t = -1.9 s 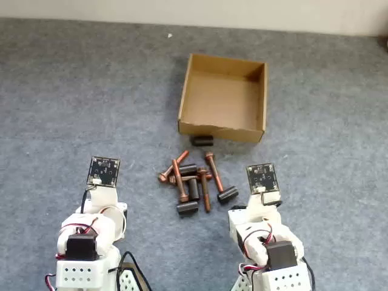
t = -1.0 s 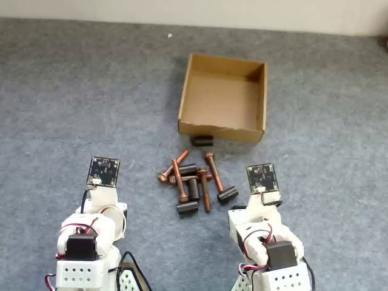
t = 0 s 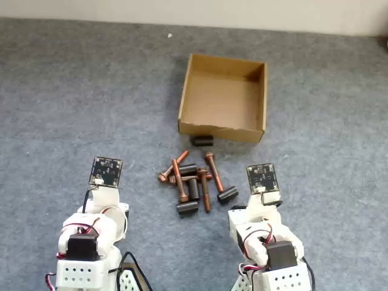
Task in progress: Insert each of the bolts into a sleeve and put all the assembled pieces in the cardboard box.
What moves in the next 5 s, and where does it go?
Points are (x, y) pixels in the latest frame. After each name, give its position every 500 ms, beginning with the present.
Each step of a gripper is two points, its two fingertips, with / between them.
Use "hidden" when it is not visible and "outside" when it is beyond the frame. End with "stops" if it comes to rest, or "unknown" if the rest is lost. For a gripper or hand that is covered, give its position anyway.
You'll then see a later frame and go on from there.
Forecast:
left gripper: (107, 215)/(113, 216) (112, 216)/(118, 217) (112, 216)/(118, 217) (112, 216)/(118, 217) (109, 215)/(115, 216) (107, 215)/(113, 216) (123, 200)/(131, 202) (139, 186)/(149, 189) (187, 185)/(206, 189) (194, 187)/(209, 192) (199, 187)/(206, 189)
right gripper: (246, 216)/(252, 216) (244, 212)/(251, 212) (239, 204)/(252, 206) (221, 193)/(239, 199) (228, 191)/(242, 196) (235, 188)/(245, 193) (256, 179)/(264, 186) (276, 170)/(283, 179) (288, 170)/(295, 179) stops

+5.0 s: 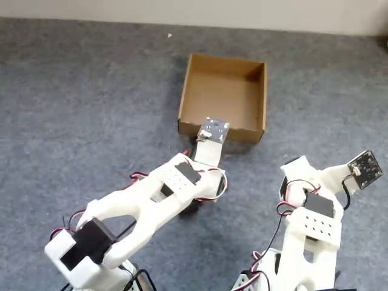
copper bolt: hidden hidden (185, 149) (171, 143) (166, 140) (169, 138) (173, 135) (178, 139) (182, 149) (187, 159) (203, 159)
black sleeve: hidden hidden hidden (207, 155) (197, 161) (192, 164) (190, 165) (189, 166) (189, 166) (189, 167) (204, 163)
left gripper: (199, 187)/(206, 189) (198, 178)/(204, 180) (183, 151)/(191, 155) (167, 141)/(175, 143) (162, 139)/(170, 140) (164, 135)/(173, 138) (167, 132)/(176, 135) (169, 135)/(181, 139) (172, 143)/(186, 149) (174, 151)/(191, 159) (157, 156)/(171, 163)
right gripper: (290, 170)/(297, 179) (290, 170)/(297, 179) (246, 165)/(256, 169) (208, 155)/(220, 155) (190, 163)/(203, 157) (184, 167)/(196, 155) (180, 169)/(190, 152) (180, 170)/(189, 150) (181, 170)/(192, 150) (183, 170)/(194, 149) (198, 164)/(210, 148)

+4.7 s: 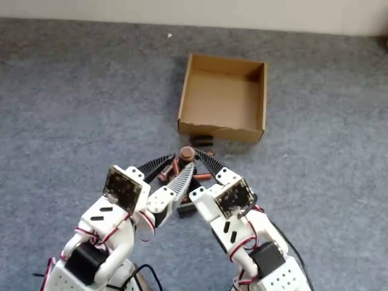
copper bolt: (189, 162) (213, 156) (238, 150) (230, 97) (235, 88) (229, 92) (223, 95) (210, 98) (195, 100) stops
black sleeve: (189, 167) (213, 160) (238, 153) (230, 100) (235, 90) (229, 95) (224, 99) (211, 103) (196, 104) (192, 104) (192, 104)
left gripper: (175, 155)/(193, 163) (145, 157)/(157, 163) (114, 159)/(120, 162) (107, 155)/(113, 158) (107, 155)/(113, 158) (97, 154)/(103, 157) (87, 154)/(93, 156) (82, 153)/(89, 156) (82, 153)/(89, 156) (82, 153)/(89, 156) (106, 158)/(113, 161)
right gripper: (184, 170)/(195, 149) (207, 160)/(220, 147) (230, 149)/(246, 146) (222, 95)/(238, 93) (227, 85)/(240, 84) (211, 129)/(225, 125) (195, 172)/(210, 166) (187, 191)/(203, 184) (187, 191)/(202, 186) (189, 190)/(200, 186) (219, 176)/(231, 174)

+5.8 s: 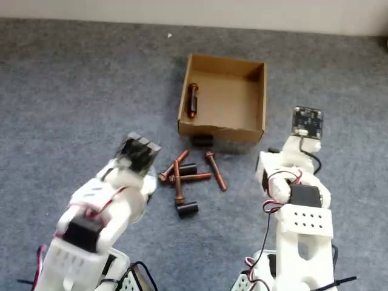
copper bolt: (216, 171) (216, 171) (216, 171) (216, 171) (216, 171) (212, 176) (203, 167) (181, 148) (162, 141) (171, 146) (183, 155)
black sleeve: (273, 155) (281, 156) (289, 156) (290, 156) (290, 156) (290, 156) (290, 156) (265, 156) (221, 169) (201, 178) (198, 180)
left gripper: (144, 164)/(152, 169) (165, 162)/(179, 164) (187, 160)/(206, 159) (197, 161)/(217, 159) (202, 167)/(220, 165) (206, 171)/(215, 170) (198, 160)/(206, 159) (175, 137)/(185, 138) (154, 129)/(163, 128) (162, 135)/(172, 134) (177, 145)/(187, 145)
right gripper: (268, 155)/(280, 156) (275, 155)/(288, 157) (283, 155)/(295, 158) (284, 155)/(296, 158) (284, 155)/(296, 158) (284, 155)/(296, 158) (284, 155)/(296, 158) (257, 156)/(272, 156) (213, 171)/(229, 166) (194, 182)/(207, 172) (191, 184)/(204, 173)

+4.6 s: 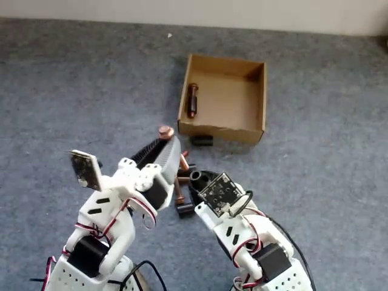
copper bolt: (174, 147) (186, 157) (189, 156) (195, 161) (206, 162) (218, 161) (230, 161) (233, 123) (234, 97) (231, 108) (224, 105)
black sleeve: (198, 180) (198, 180) (198, 180) (204, 180) (212, 176) (221, 171) (230, 166) (230, 146) hidden hidden (225, 110)
left gripper: (166, 137)/(176, 136) (180, 147)/(189, 148) (183, 148)/(192, 148) (188, 156)/(198, 156) (171, 162)/(180, 163) (147, 168)/(155, 169) (124, 174)/(130, 176) (119, 175)/(125, 177) (119, 173)/(125, 176) (119, 173)/(125, 176) (115, 173)/(121, 175)
right gripper: (191, 184)/(204, 173) (191, 184)/(204, 173) (191, 184)/(204, 173) (197, 183)/(210, 171) (205, 177)/(218, 168) (213, 171)/(228, 164) (222, 165)/(237, 160) (225, 126)/(240, 122) (228, 96)/(243, 93) (224, 99)/(244, 95) (184, 164)/(195, 152)

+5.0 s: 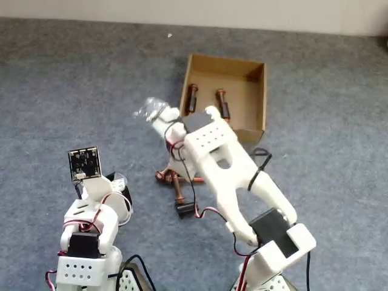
copper bolt: (224, 105) (202, 109) stops
copper bolt: (172, 166) (172, 166) (169, 163) (168, 162) (166, 159) (161, 153) stops
copper bolt: (187, 179) (187, 179) (186, 177) (186, 173) (186, 171) (186, 170) (186, 174) (186, 178) stops
black sleeve: (225, 110) (203, 113) (201, 114) hidden hidden hidden hidden hidden hidden hidden hidden
right gripper: (184, 164)/(195, 152) (182, 175)/(194, 162) (183, 173)/(193, 160) (184, 169)/(193, 156) (184, 166)/(193, 153) (185, 162)/(193, 150) (191, 162)/(200, 151) (197, 162)/(206, 151) (196, 161)/(206, 150) (201, 165)/(208, 156) (210, 170)/(218, 162)

